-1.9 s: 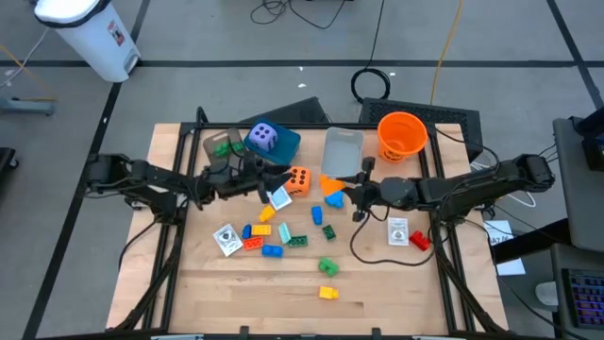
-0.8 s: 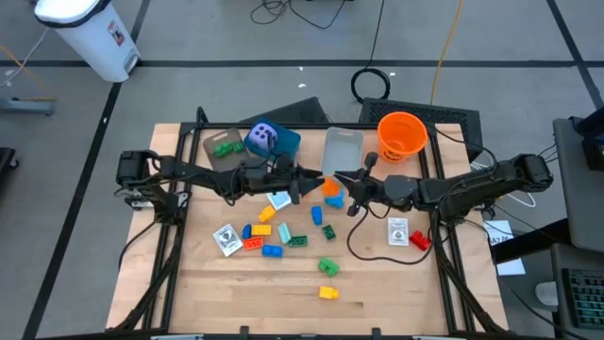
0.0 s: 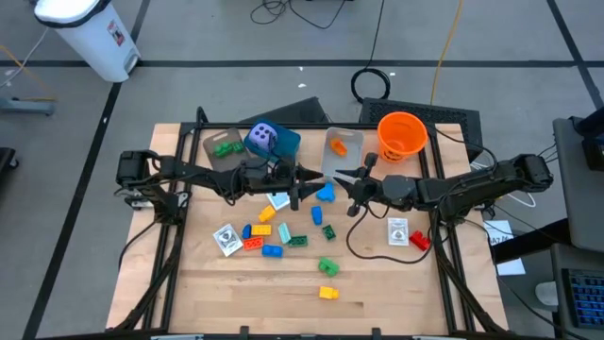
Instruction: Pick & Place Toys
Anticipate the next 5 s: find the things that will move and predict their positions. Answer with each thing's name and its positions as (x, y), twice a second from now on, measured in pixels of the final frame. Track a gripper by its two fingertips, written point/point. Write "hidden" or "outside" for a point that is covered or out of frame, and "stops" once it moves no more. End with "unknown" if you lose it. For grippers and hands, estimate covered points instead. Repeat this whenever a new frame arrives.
orange toy block: (338, 146) (338, 147) (339, 147) (338, 147) (338, 147) (338, 147) (338, 147) (338, 147) (338, 144) (338, 133) (329, 144)
robot's left gripper: (323, 175)/(325, 185) (323, 175)/(325, 185) (323, 176)/(323, 187) (307, 167)/(307, 179) (303, 173)/(303, 185) (302, 175)/(302, 188) (302, 176)/(302, 188) (302, 175)/(302, 188) (302, 176)/(302, 188) (301, 169)/(301, 182) (302, 157)/(303, 170)
robot's right gripper: (334, 177)/(336, 171) (333, 179)/(337, 168) (335, 166)/(342, 154) (335, 143)/(343, 132) (329, 145)/(338, 135) (334, 149)/(344, 140) (335, 149)/(344, 140) (334, 154)/(342, 145) (336, 151)/(340, 147) (336, 133)/(340, 127) (325, 153)/(326, 145)

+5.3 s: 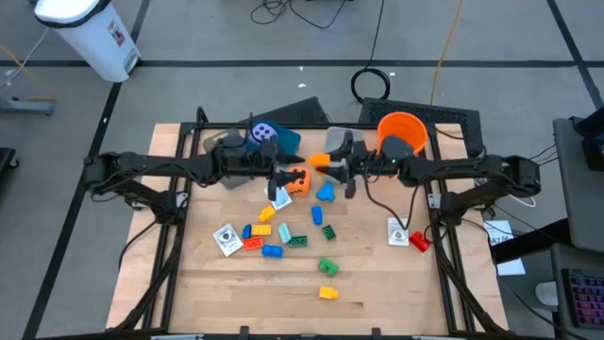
orange toy block: (320, 161) (317, 163) (314, 165) (312, 165) (301, 158) (268, 151) (242, 147) (229, 146) stops
robot's left gripper: (305, 161)/(306, 174) (315, 166)/(315, 179) (316, 170)/(316, 179) (316, 170)/(316, 179) (304, 161)/(304, 171) (257, 148)/(261, 156) (240, 155)/(246, 160) (221, 151)/(228, 155) (220, 152)/(226, 158) stops
robot's right gripper: (316, 167)/(316, 158) (313, 171)/(312, 162) (313, 172)/(312, 163) (313, 173)/(312, 162) (321, 164)/(321, 148) (323, 169)/(324, 153) (325, 176)/(325, 162) (331, 182)/(332, 169) stops

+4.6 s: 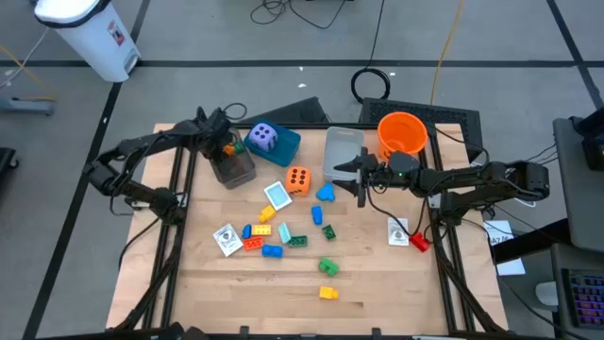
robot's left gripper: (217, 154)/(222, 160) (218, 155)/(223, 160) (220, 157)/(225, 163) (220, 158)/(225, 164) (219, 152)/(226, 159) (261, 136)/(265, 144) (280, 174)/(282, 185) (297, 185)/(298, 199) (298, 196)/(297, 210) (298, 188)/(298, 202) (297, 184)/(298, 197)
robot's right gripper: (332, 180)/(334, 168) (332, 180)/(334, 169) (332, 180)/(334, 169) (332, 180)/(334, 169) (332, 180)/(334, 169) (333, 183)/(335, 171) (335, 191)/(335, 179) (333, 214)/(334, 200) (330, 234)/(331, 220) (332, 243)/(331, 231) (327, 237)/(326, 227)

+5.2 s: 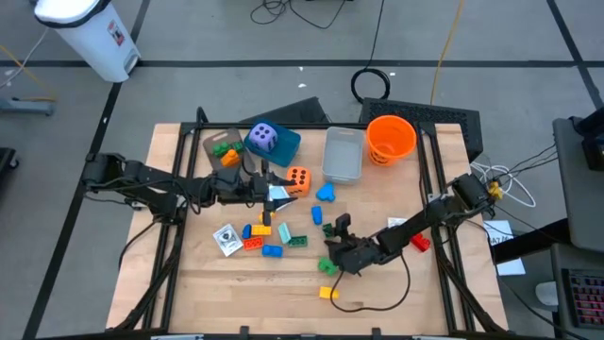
dark green toy block: (328, 230) (329, 230) (328, 228) (327, 225) (324, 224) (320, 225) (316, 224) (318, 217) (318, 213) stops
robot's left gripper: (297, 184)/(298, 198) (297, 185)/(298, 199) (297, 185)/(298, 199) (297, 185)/(298, 199) (297, 186)/(298, 199) (297, 193)/(296, 206) (301, 199)/(299, 213) (317, 203)/(315, 218) (321, 205)/(317, 224) (320, 202)/(317, 221) (323, 196)/(321, 215)
robot's right gripper: (328, 236)/(327, 227) (333, 239)/(331, 231) (335, 233)/(333, 226) (332, 229)/(332, 227) (329, 227)/(329, 227) (322, 230)/(322, 230) (321, 225)/(321, 225) (323, 218)/(323, 218) (323, 218)/(323, 218) (323, 216)/(323, 216) (323, 212)/(323, 212)

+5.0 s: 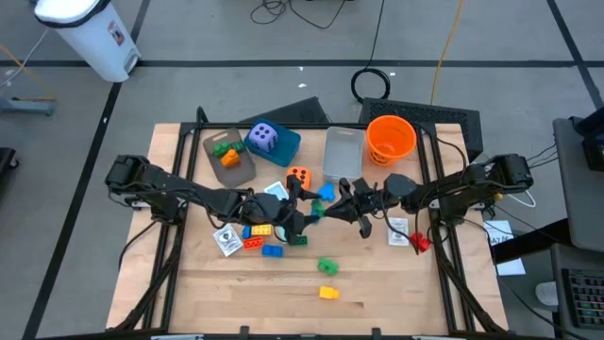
dark green toy block: (318, 209) (319, 208) (319, 208) (319, 208) (314, 200) (278, 179) (253, 150) (244, 150) (240, 154) (242, 158) (245, 161)
robot's left gripper: (323, 196)/(321, 215) (322, 196)/(322, 209) (322, 197)/(322, 209) (322, 198)/(322, 208) (316, 190)/(316, 200) (280, 170)/(281, 181) (246, 149)/(250, 158) (238, 151)/(244, 158) (233, 155)/(238, 161) (235, 163)/(240, 170) (237, 163)/(242, 170)
robot's right gripper: (323, 212)/(323, 212) (324, 211)/(324, 211) (324, 211)/(324, 211) (324, 212)/(323, 211) (325, 211)/(322, 203) (324, 214)/(321, 206) (324, 226)/(322, 218) stops

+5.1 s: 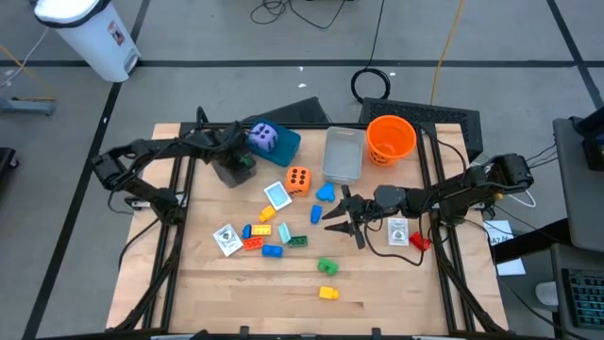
blue toy block: (315, 213) (315, 213) (315, 213) (315, 213) (315, 213) (315, 213) (315, 210) (316, 216) (316, 224) (319, 230) (323, 237)
robot's left gripper: (237, 160)/(243, 169) (240, 146)/(248, 157) (272, 150)/(278, 163) (283, 192)/(285, 209) (288, 221)/(290, 239) (289, 222)/(291, 240) (290, 218)/(292, 236) stops
robot's right gripper: (324, 227)/(322, 218) (324, 228)/(322, 219) (324, 228)/(322, 219) (324, 228)/(322, 219) (316, 230)/(315, 222) (310, 221)/(310, 213) (313, 211)/(314, 203) (311, 224)/(312, 217) (309, 222)/(309, 214) (315, 224)/(315, 217) (320, 235)/(319, 229)

